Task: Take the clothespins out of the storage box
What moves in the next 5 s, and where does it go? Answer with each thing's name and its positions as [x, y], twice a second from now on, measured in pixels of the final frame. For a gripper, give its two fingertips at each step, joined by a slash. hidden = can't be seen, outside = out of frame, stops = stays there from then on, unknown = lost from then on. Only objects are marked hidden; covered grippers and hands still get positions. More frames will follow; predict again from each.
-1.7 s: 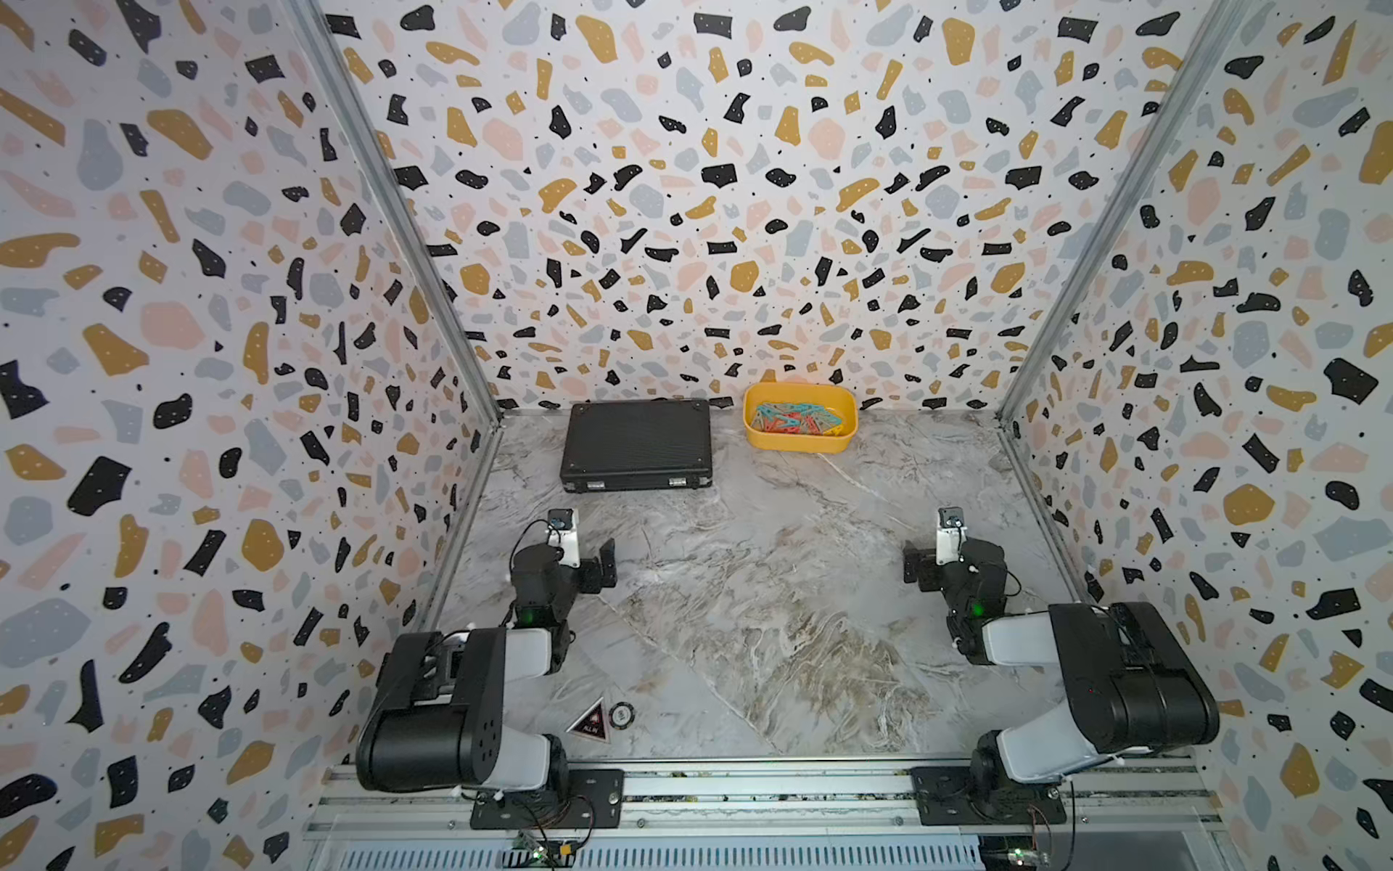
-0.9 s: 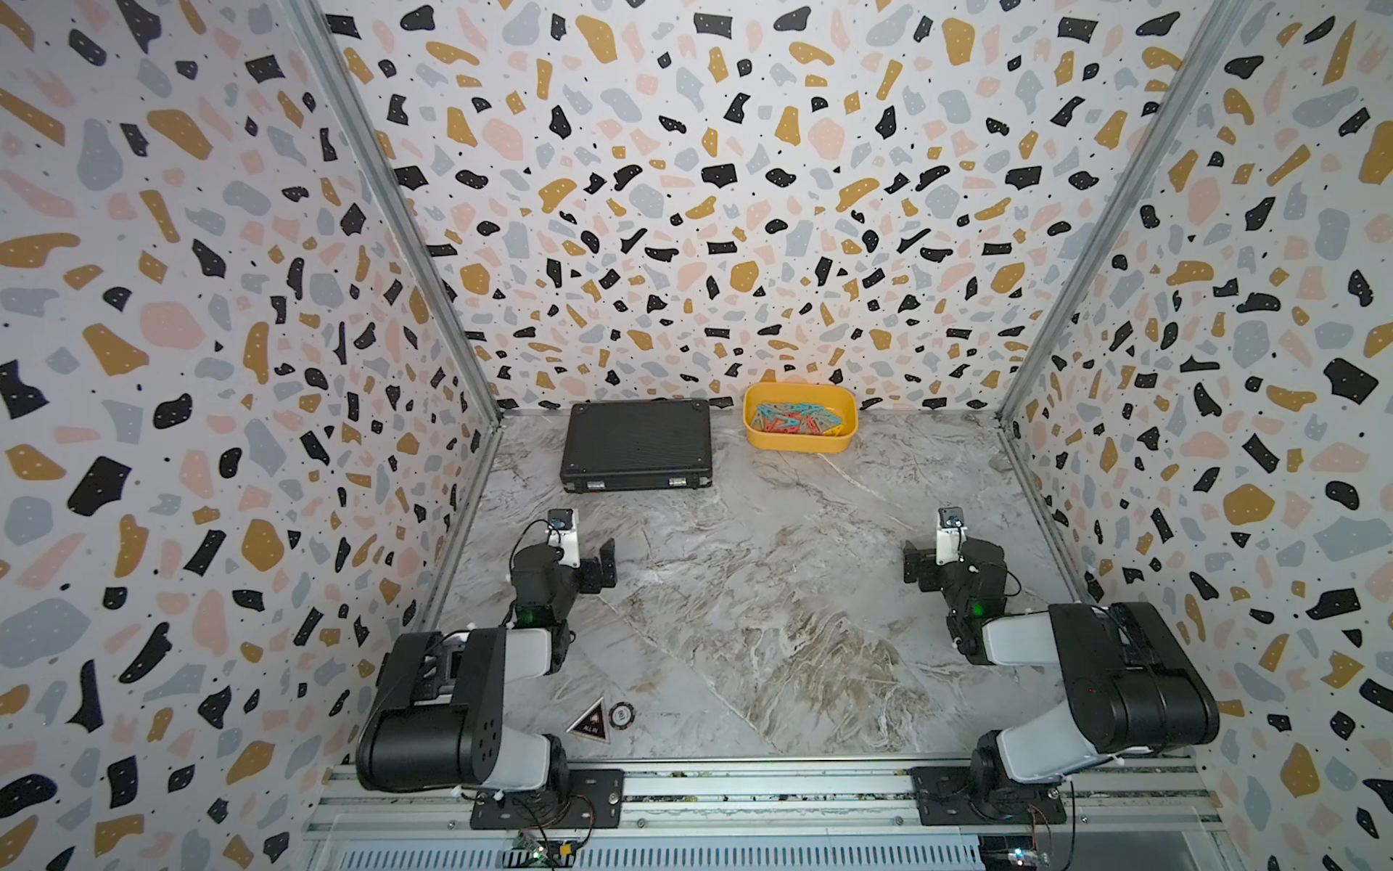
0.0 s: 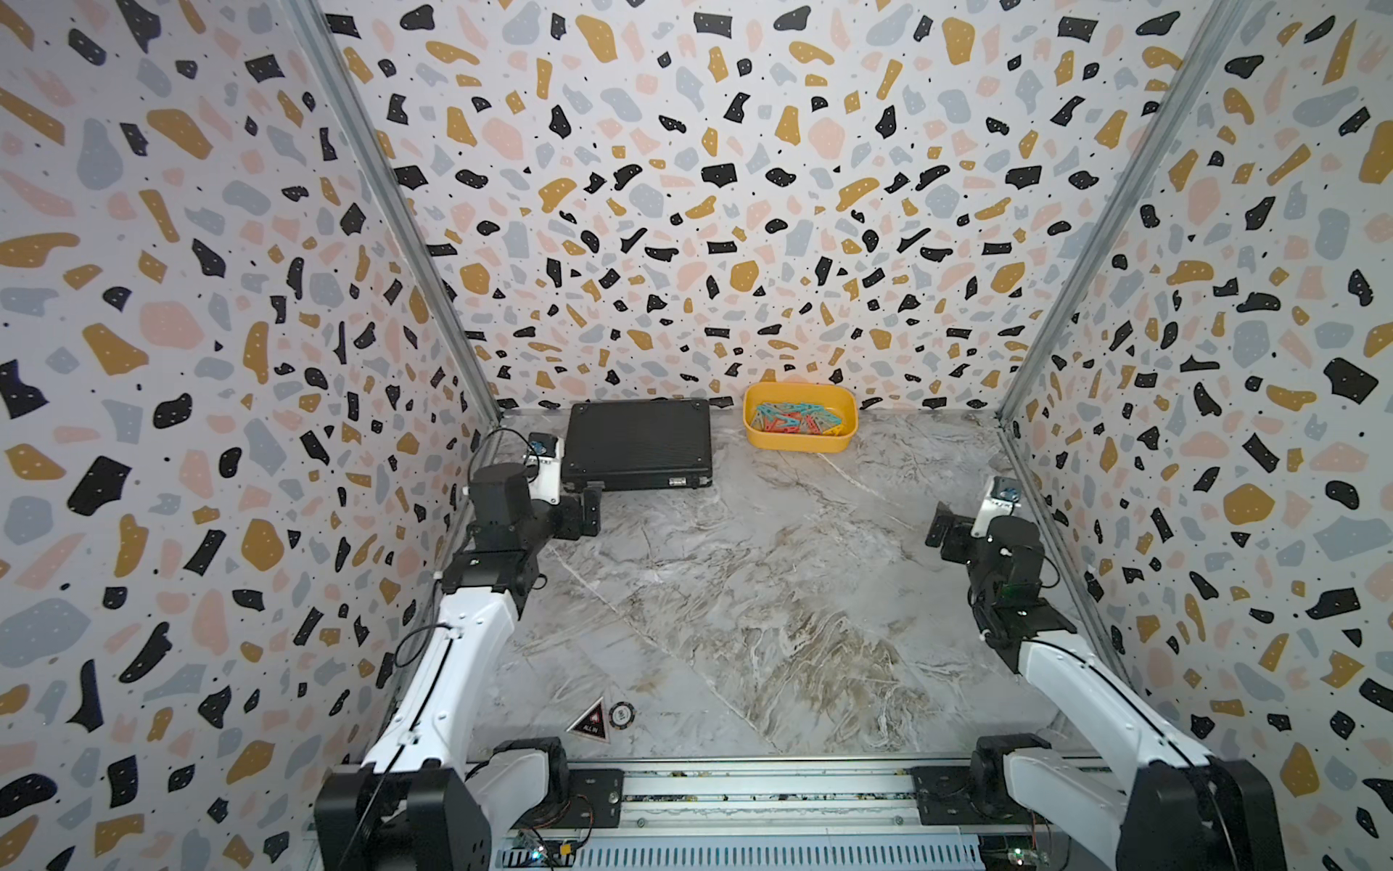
yellow storage box: [799, 416] [799, 416] [799, 416] [799, 416] [799, 416] [798, 418] [798, 443] [797, 515] [778, 607] [751, 659] [739, 663]
red clothespin: [814, 425] [814, 425] [814, 425] [814, 425] [814, 425] [814, 427] [818, 449] [818, 513] [798, 597] [768, 643] [756, 645]
grey clothespin: hidden hidden hidden hidden hidden hidden hidden hidden [809, 674] [834, 734] [834, 734]
yellow clothespin: hidden hidden hidden hidden hidden hidden hidden hidden [824, 588] [794, 632] [783, 636]
robot's left gripper: [540, 486]/[600, 492] [554, 560]/[611, 566] [555, 568]/[612, 575] stops
robot's right gripper: [943, 506]/[1001, 519] [898, 455]/[931, 469] [856, 437]/[880, 447] [845, 419]/[867, 427] [846, 423]/[859, 428] [846, 423]/[855, 426] [854, 437]/[858, 438] [854, 502]/[858, 502] [839, 593]/[843, 593] [812, 620]/[816, 620] [787, 629]/[799, 625]

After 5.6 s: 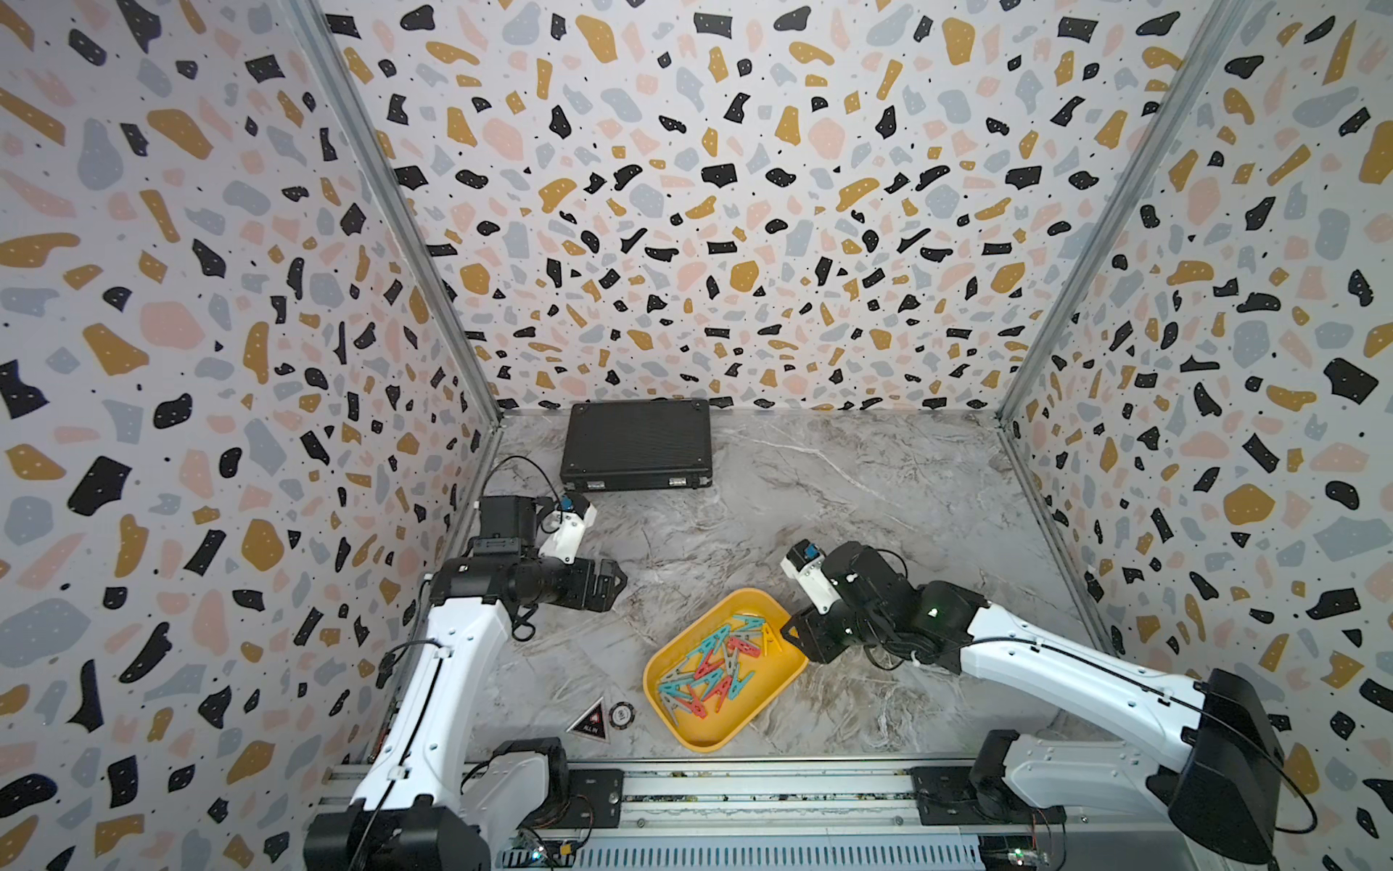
red clothespin: [742, 647] [742, 647] hidden hidden hidden hidden hidden [851, 523] [846, 515] stops
yellow clothespin: [768, 640] hidden hidden hidden [757, 686] stops
robot's right gripper: [782, 634]/[802, 620] [741, 663]/[758, 643] [729, 660]/[745, 641] [733, 647]/[741, 638] [741, 635]/[743, 633] [742, 626]/[744, 625] [753, 615]/[755, 613] [838, 523]/[840, 523] [841, 511]/[842, 511] [828, 501]/[841, 499] [828, 470]/[851, 468]

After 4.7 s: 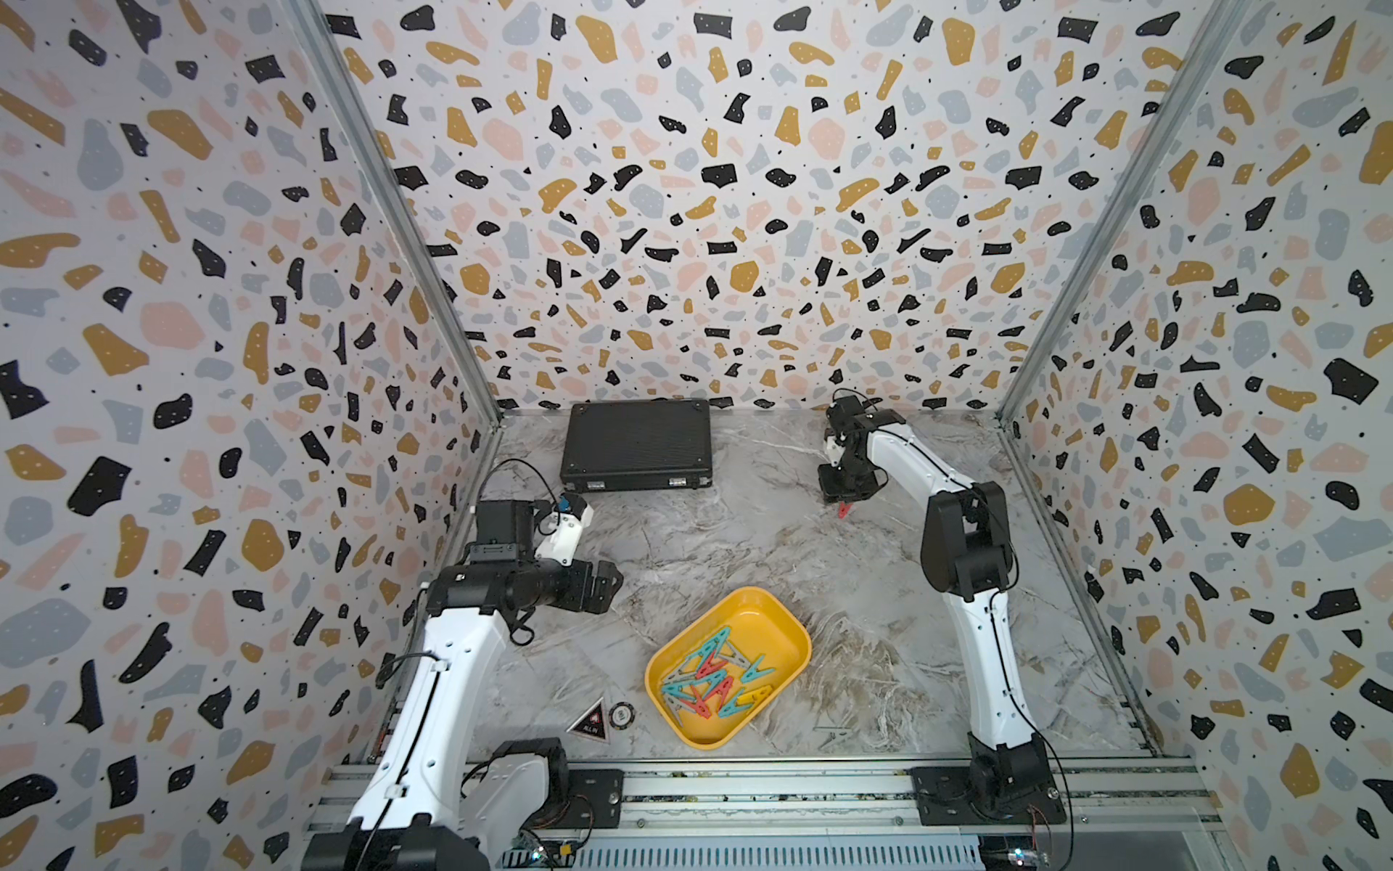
robot's right gripper: [824, 501]/[844, 499] [840, 469]/[864, 467] [854, 638]/[877, 631] [836, 702]/[857, 691] [819, 730]/[838, 712] [818, 739]/[838, 718] [818, 740]/[837, 720] [834, 722]/[839, 717] [854, 688]/[856, 687] [873, 589]/[875, 589] [886, 521]/[888, 521]

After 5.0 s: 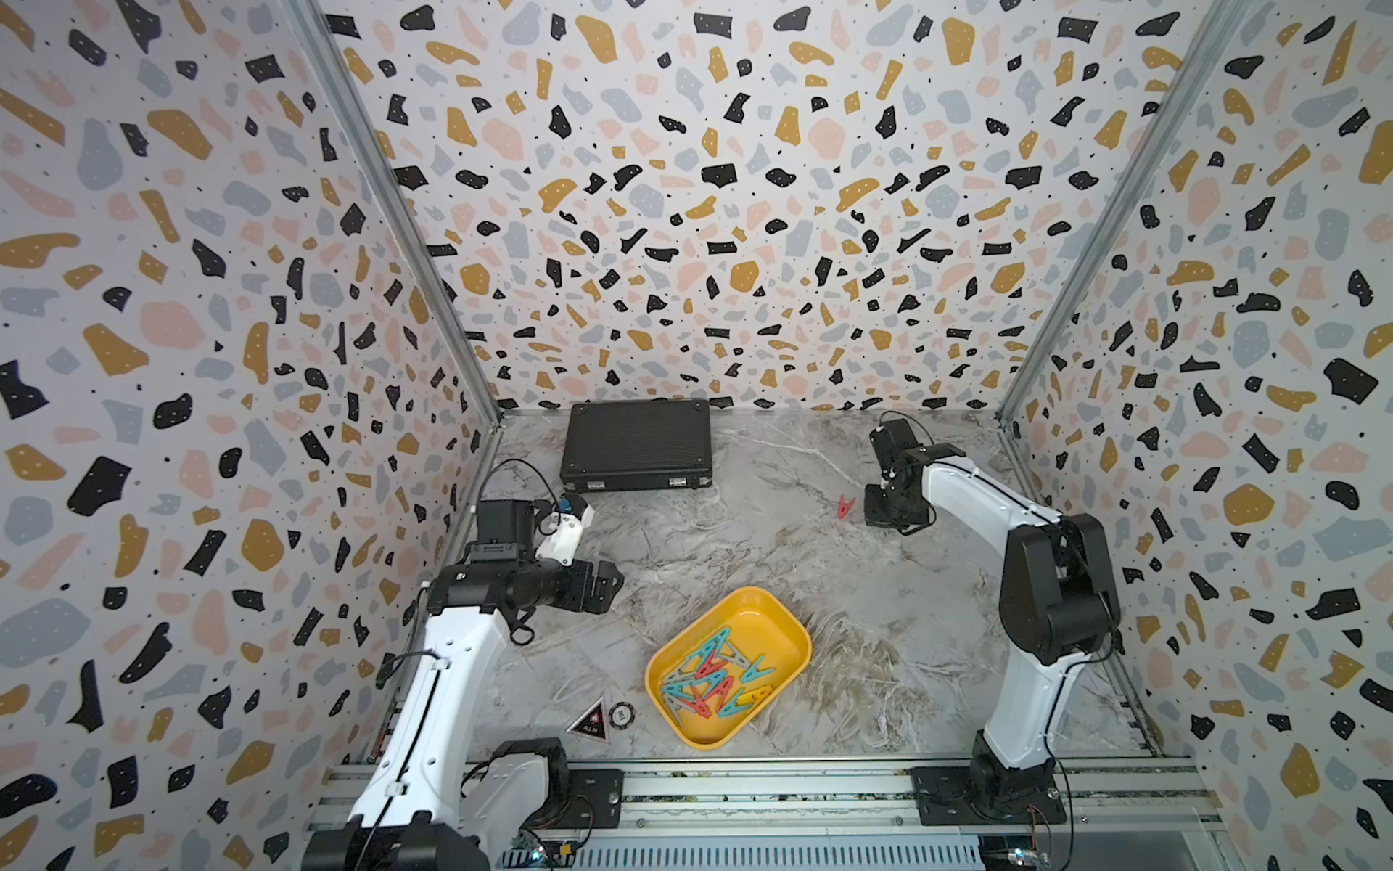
robot's right gripper: [886, 521]/[888, 521] [888, 505]/[890, 505] [880, 505]/[889, 507] [879, 470]/[892, 472] [827, 525]/[840, 523] [761, 646]/[773, 634] [740, 675]/[750, 661] [732, 669]/[744, 653] [734, 665]/[742, 655] [740, 644]/[747, 636] [793, 586]/[802, 580]

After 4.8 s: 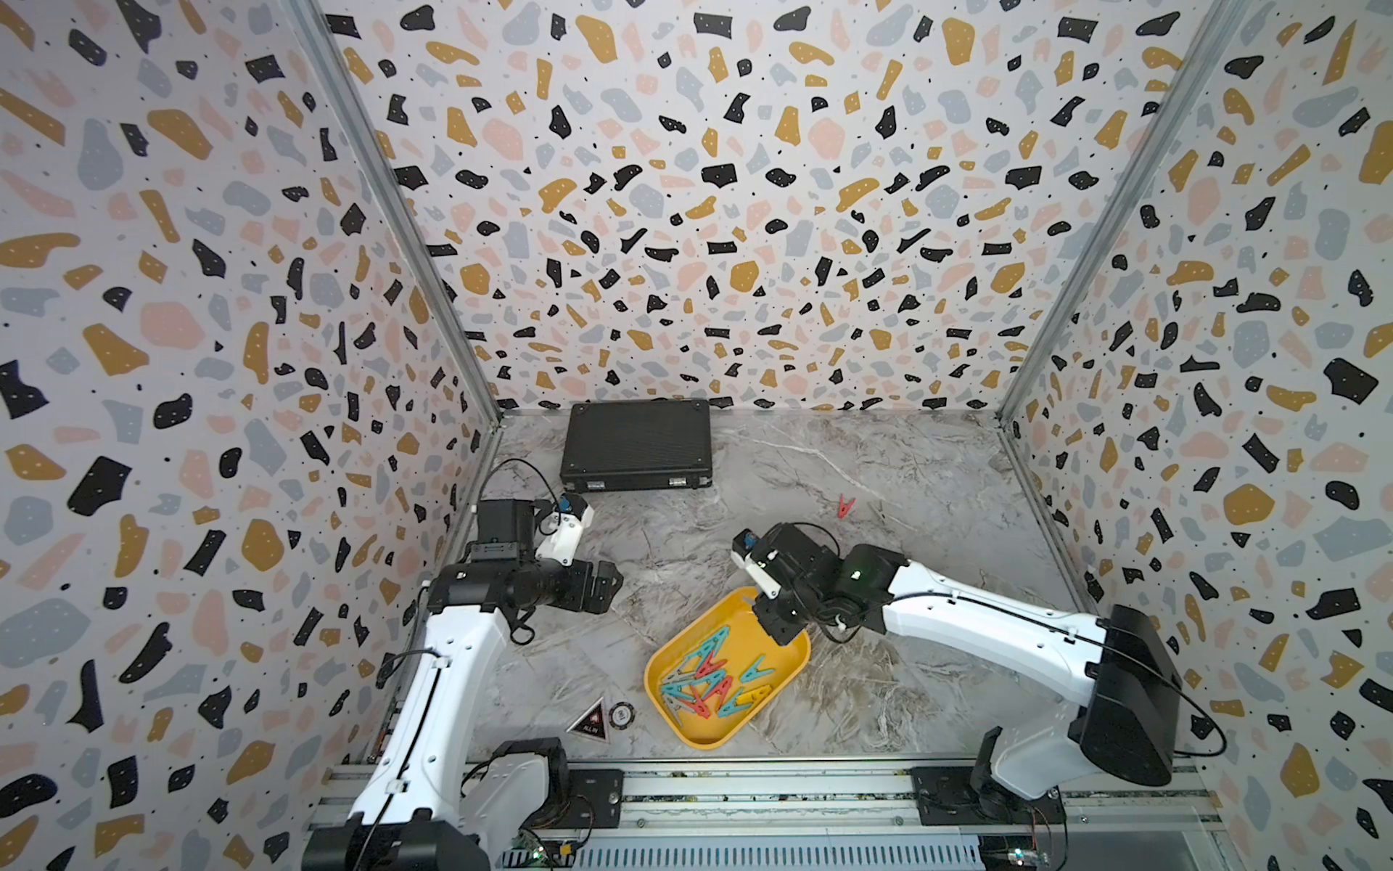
robot's right gripper: [762, 610]/[770, 603] [860, 559]/[870, 557] [898, 546]/[908, 548] [905, 521]/[914, 522] [902, 518]/[914, 519] [901, 510]/[924, 512] [853, 529]/[876, 527] [761, 662]/[782, 641] [742, 682]/[767, 649] [749, 686]/[774, 654] [746, 690]/[766, 665]

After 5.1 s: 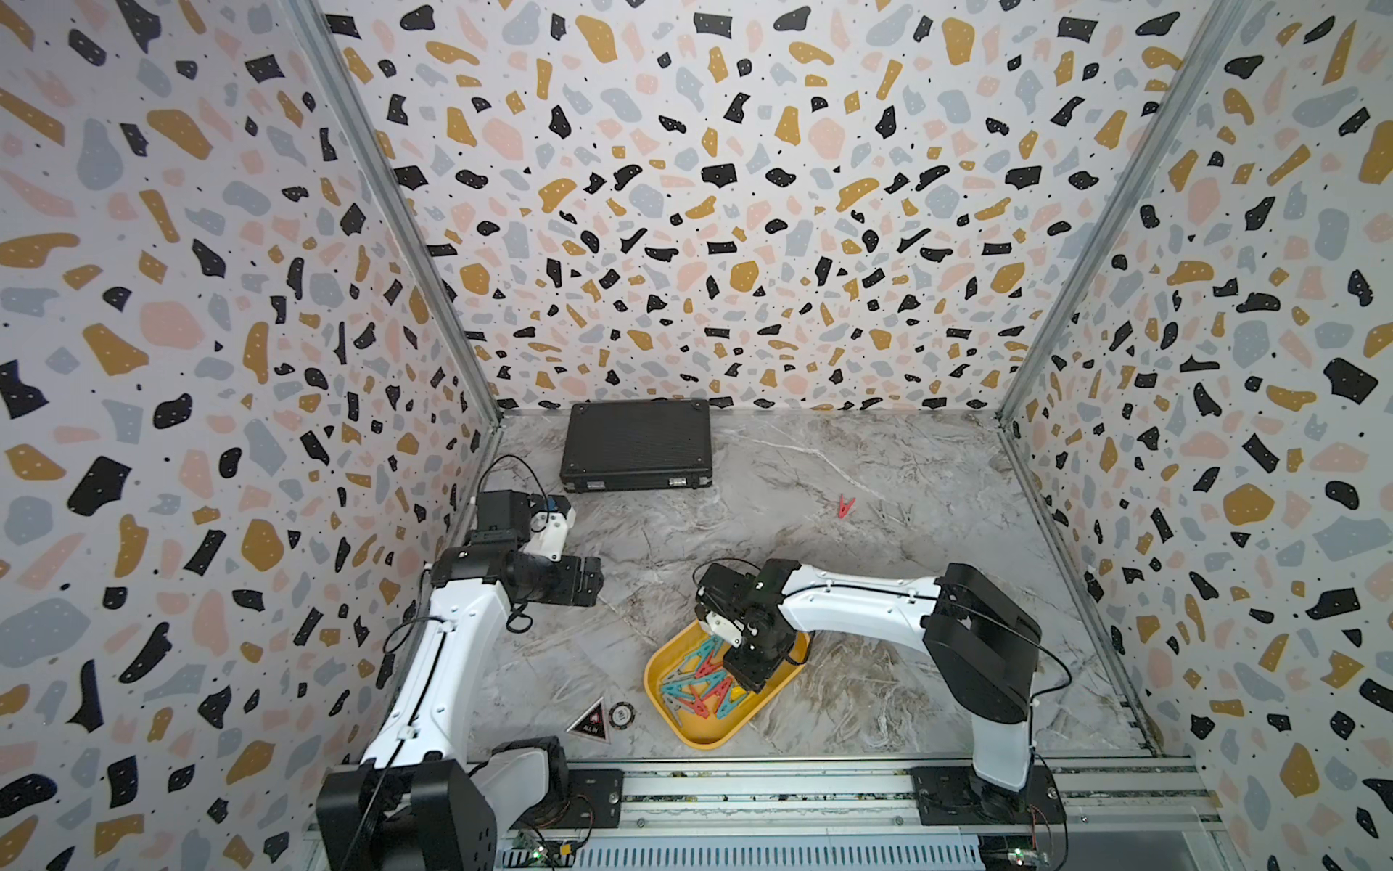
yellow clothespin: [738, 690] [731, 662] [731, 660] [733, 658] [734, 658] hidden hidden hidden hidden hidden hidden
robot's right gripper: [745, 684]/[763, 661] [741, 653]/[755, 638] [738, 649]/[755, 631] [739, 632]/[757, 617] [735, 640]/[754, 624] [741, 652]/[762, 641] [735, 656]/[756, 650] [735, 654]/[757, 649] [743, 653]/[753, 651] [755, 642]/[757, 641] [834, 566]/[836, 566]

